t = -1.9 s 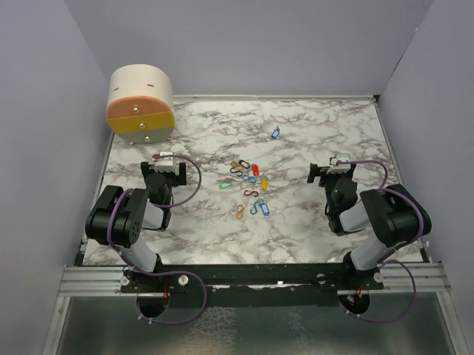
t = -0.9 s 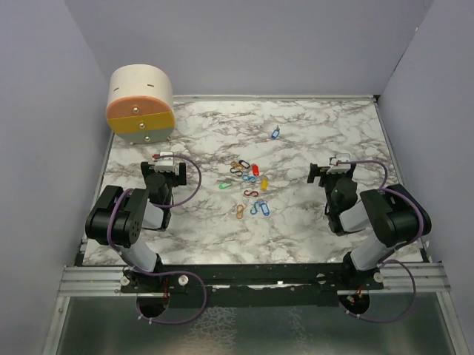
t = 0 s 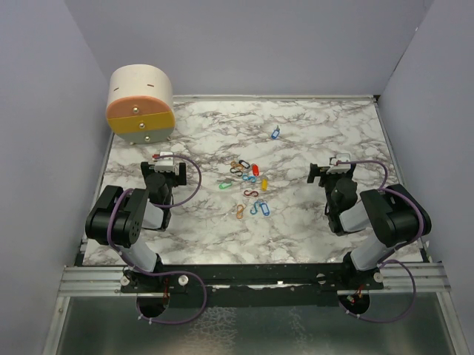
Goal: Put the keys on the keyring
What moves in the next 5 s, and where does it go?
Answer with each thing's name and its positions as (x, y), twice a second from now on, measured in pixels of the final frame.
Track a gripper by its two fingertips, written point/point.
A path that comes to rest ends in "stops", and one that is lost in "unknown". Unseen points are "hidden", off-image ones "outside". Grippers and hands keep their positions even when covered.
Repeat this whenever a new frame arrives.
robot's left gripper: (155, 164)/(180, 165) (155, 149)/(181, 150) (151, 144)/(177, 140) (169, 153)/(191, 152) (173, 156)/(195, 154) (190, 166)/(211, 167) (205, 167)/(226, 171) (213, 172)/(234, 176) (226, 185)/(247, 191) (231, 206)/(250, 212) (229, 207)/(245, 211)
robot's right gripper: (312, 163)/(337, 161) (315, 149)/(342, 147) (306, 134)/(330, 132) (297, 151)/(319, 149) (293, 152)/(315, 152) (287, 160)/(306, 158) (275, 164)/(294, 160) (271, 167)/(288, 163) (272, 167)/(290, 163) (274, 165)/(293, 162) (275, 163)/(294, 160)

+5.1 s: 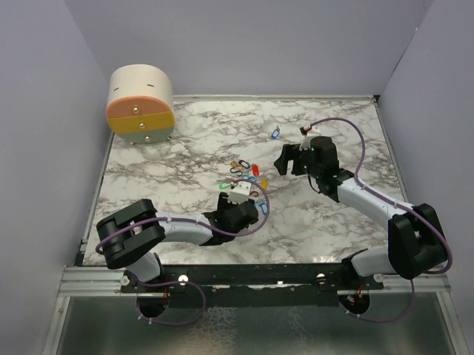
robot's left gripper: (229, 207)/(245, 211) (231, 208)/(244, 211) (233, 209)/(243, 212) (238, 210)/(242, 211) (236, 212)/(239, 212) (234, 203)/(237, 204) (229, 207)/(233, 208) (227, 207)/(237, 210) (226, 207)/(236, 210) (232, 208)/(232, 209) (230, 205)/(231, 205)

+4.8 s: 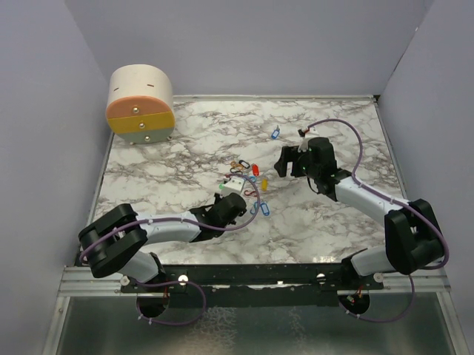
robot's left gripper: (230, 208)/(230, 208) (238, 189)/(239, 189) (233, 187)/(233, 187) (232, 186)/(232, 186) (230, 187)/(231, 187) (230, 188)/(230, 188) (238, 176)/(238, 176) (244, 166)/(245, 166) stops
robot's right gripper: (275, 166)/(294, 163) (265, 170)/(278, 167) (259, 168)/(269, 165) (255, 168)/(262, 165) (256, 167)/(260, 165) (257, 164)/(257, 164) (262, 164)/(263, 164) (262, 173)/(263, 172) (262, 168)/(263, 167) (263, 166)/(264, 166) (266, 170)/(271, 168)

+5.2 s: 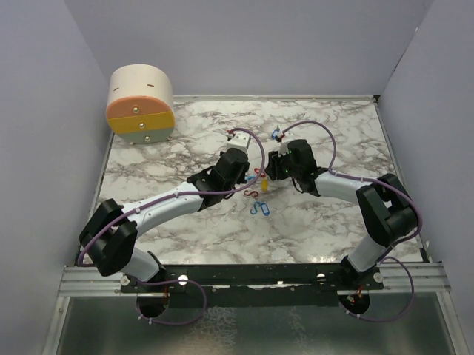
robot's right gripper: (265, 171)/(273, 168) (264, 174)/(272, 171) (263, 173)/(267, 171) (265, 172)/(266, 172) (263, 169)/(268, 167) (265, 179)/(272, 178) (262, 185)/(268, 186) (264, 183)/(271, 183) (265, 184)/(274, 182) (261, 185)/(271, 182) (264, 194)/(273, 193)

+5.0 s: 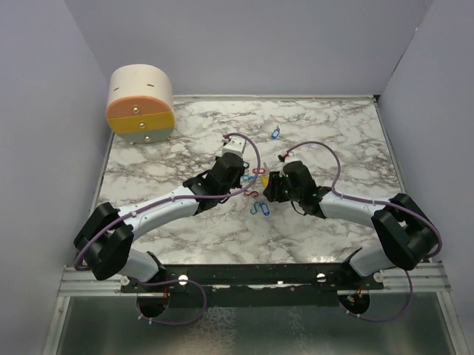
key with blue tag: (264, 208) (264, 208) (262, 207) (261, 206) (261, 206) (261, 205) (263, 202) (263, 198) (264, 193) stops
robot's left gripper: (236, 171)/(237, 171) (236, 170)/(236, 170) (235, 171)/(235, 171) (234, 171)/(235, 171) (233, 171)/(233, 171) (233, 171)/(233, 171) (232, 171)/(233, 171) (235, 173)/(236, 173) (253, 182)/(253, 182) (256, 183)/(257, 183) (259, 183)/(259, 183)
robot's right gripper: (264, 193)/(273, 191) (261, 205)/(268, 205) (258, 204)/(265, 204) (257, 197)/(264, 198) (258, 197)/(263, 198) (261, 197)/(264, 197) (264, 196)/(264, 196) (265, 185)/(265, 185) stops

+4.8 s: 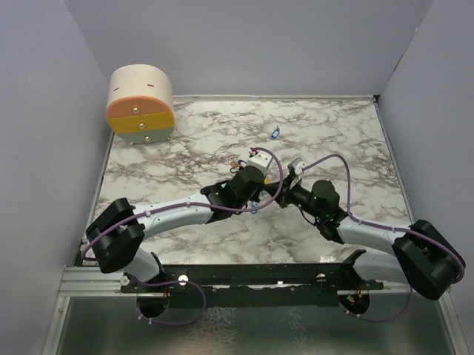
key with blue tag: (264, 192) (263, 193) (262, 195) (261, 196) (257, 200) (263, 194) (278, 173) (288, 157) (289, 154) stops
robot's left gripper: (258, 183)/(259, 183) (259, 183)/(259, 183) (259, 184)/(259, 184) (260, 183)/(260, 183) (257, 180)/(263, 183) (237, 168)/(263, 176) (221, 171)/(248, 177) (222, 173)/(249, 179) (224, 173)/(251, 180) (230, 188)/(252, 195) (239, 199)/(258, 207)
robot's right gripper: (263, 187)/(264, 186) (262, 188)/(263, 187) (262, 189)/(262, 188) (261, 191)/(261, 190) (260, 191)/(261, 190) (264, 187)/(264, 187) (276, 153)/(277, 153) (295, 152)/(296, 152) (288, 153)/(301, 155) (282, 169)/(292, 168) (282, 171)/(292, 170)

